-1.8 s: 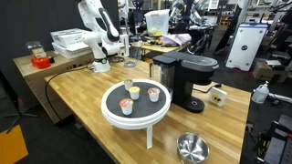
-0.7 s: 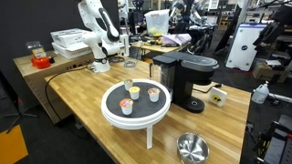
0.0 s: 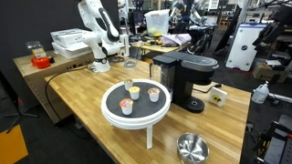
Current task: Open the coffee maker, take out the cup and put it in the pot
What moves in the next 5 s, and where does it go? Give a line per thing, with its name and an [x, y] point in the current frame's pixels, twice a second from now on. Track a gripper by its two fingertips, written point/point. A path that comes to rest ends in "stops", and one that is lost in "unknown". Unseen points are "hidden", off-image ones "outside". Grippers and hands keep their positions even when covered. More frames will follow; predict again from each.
gripper: [254, 46]/[256, 50] [254, 46]/[256, 50] [243, 45]/[248, 52] [240, 46]/[245, 54] [238, 46]/[244, 54] [231, 46]/[239, 58] [230, 42]/[236, 55] [227, 37]/[234, 51] [224, 37]/[231, 50] [224, 41]/[227, 46] [226, 44]/[226, 44]

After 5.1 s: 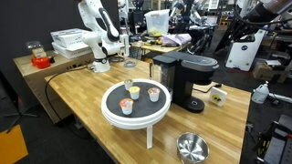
gripper: [226, 44]/[227, 44] [230, 43]/[230, 43] [227, 46]/[227, 46] [226, 45]/[226, 46] [225, 44]/[226, 44] [227, 43]/[227, 43] [233, 52]/[233, 52] [232, 57]/[233, 57] [232, 58]/[232, 58] [230, 64]/[231, 64] [229, 70]/[229, 70]

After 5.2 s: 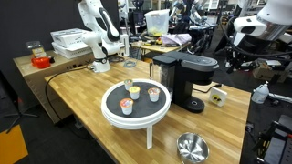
coffee maker lid with gray handle: [199, 63] [199, 63] [199, 63] [199, 63] [199, 63] [199, 63] [198, 61] [197, 60] [196, 59] stops
gripper: [228, 72]/[229, 72] [228, 74]/[228, 74] [222, 74]/[222, 74] [220, 73]/[220, 73] [220, 72]/[220, 72] [219, 69]/[219, 69] [218, 68]/[218, 68] [217, 66]/[217, 66] [215, 62]/[215, 62] [215, 61]/[215, 61] [214, 57]/[214, 57]

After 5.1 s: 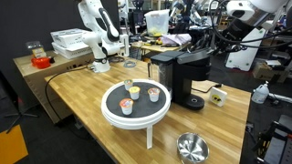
coffee maker lid with gray handle: [195, 57] [195, 56] [194, 54] [192, 52] [190, 51] stops
gripper: [214, 54]/[214, 54] [214, 49]/[214, 49] [212, 48]/[212, 48] [204, 40]/[204, 40] [200, 37]/[200, 37] [191, 42]/[191, 42] [186, 43]/[186, 43] [192, 36]/[192, 36] [209, 44]/[209, 44] [226, 46]/[227, 46] [228, 45]/[234, 50]

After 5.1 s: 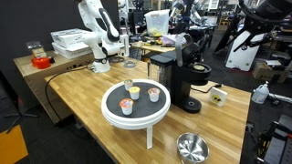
gripper: [228, 45]/[234, 50] [228, 45]/[234, 50] [228, 45]/[234, 50] [225, 43]/[239, 54] [221, 44]/[239, 59] [221, 42]/[238, 57] [221, 42]/[238, 57] [224, 45]/[240, 59] [219, 44]/[232, 58] [219, 44]/[232, 58] [222, 43]/[228, 54]

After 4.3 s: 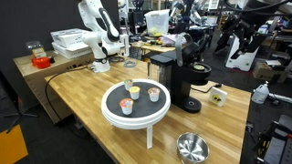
gripper: [219, 44]/[232, 58] [222, 45]/[232, 57] [220, 42]/[219, 51] [220, 42]/[218, 51] [218, 47]/[217, 56] [212, 54]/[211, 63] [210, 55]/[208, 64] [211, 55]/[209, 64] [207, 56]/[204, 64] [207, 60]/[201, 67] [207, 60]/[201, 67]

